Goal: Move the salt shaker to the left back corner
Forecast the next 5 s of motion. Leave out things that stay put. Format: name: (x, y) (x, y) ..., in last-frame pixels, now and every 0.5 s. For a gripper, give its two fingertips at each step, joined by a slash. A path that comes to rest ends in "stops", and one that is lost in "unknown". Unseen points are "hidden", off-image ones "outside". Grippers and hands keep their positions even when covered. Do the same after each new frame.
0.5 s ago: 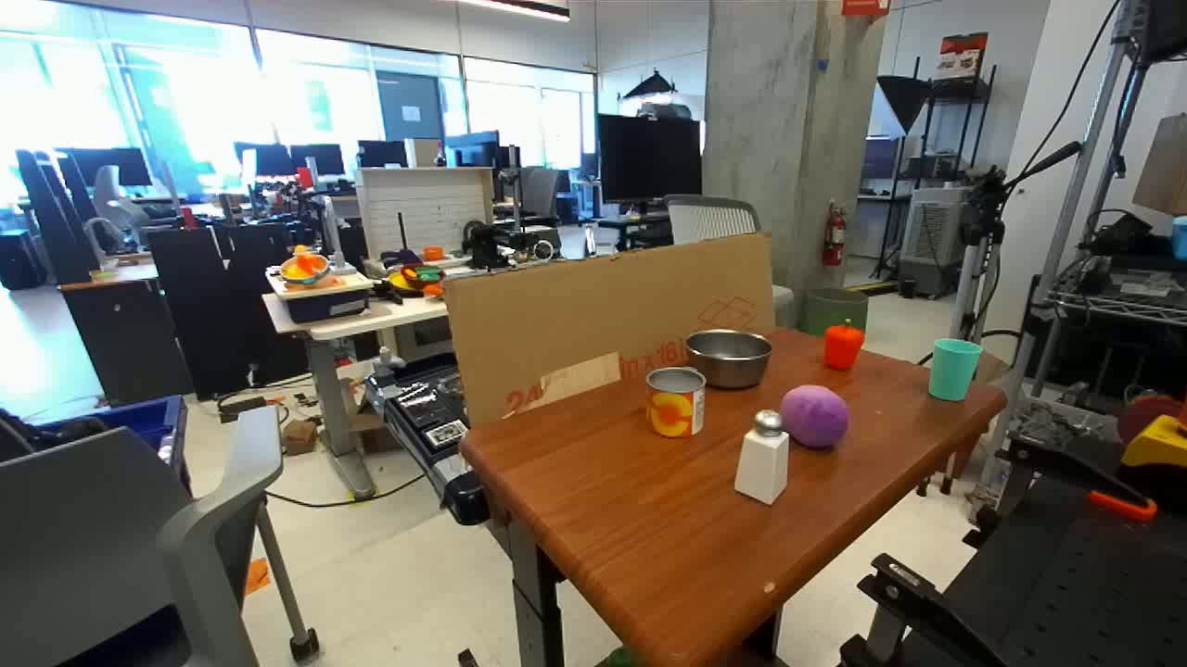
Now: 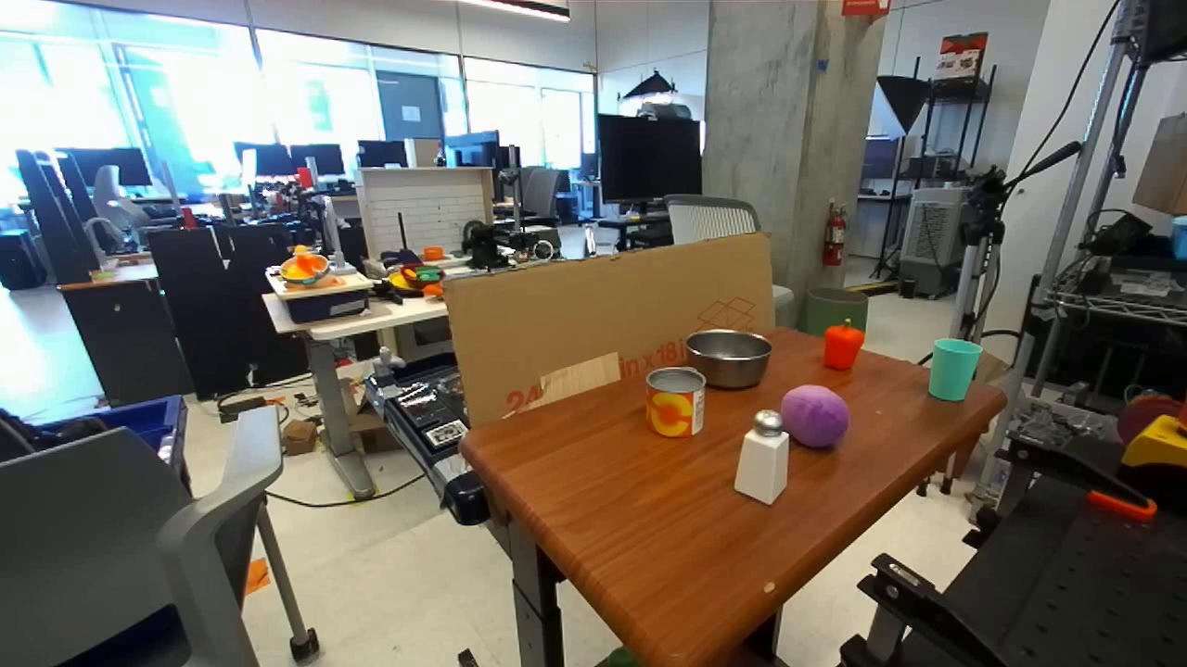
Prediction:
white salt shaker: (762, 459) (762, 459) (762, 459) (762, 459) (763, 459) (761, 462) (733, 463) (649, 450) (574, 438) (553, 431) (549, 430)
gripper: outside outside/(1089, 211) (996, 374)/(899, 403) (904, 413)/(828, 454) (834, 457)/(762, 494) (789, 452)/(728, 487) (766, 468)/(737, 485) (670, 454)/(636, 468) (591, 445)/(557, 453) (575, 441)/(526, 450) (621, 424)/(532, 453)

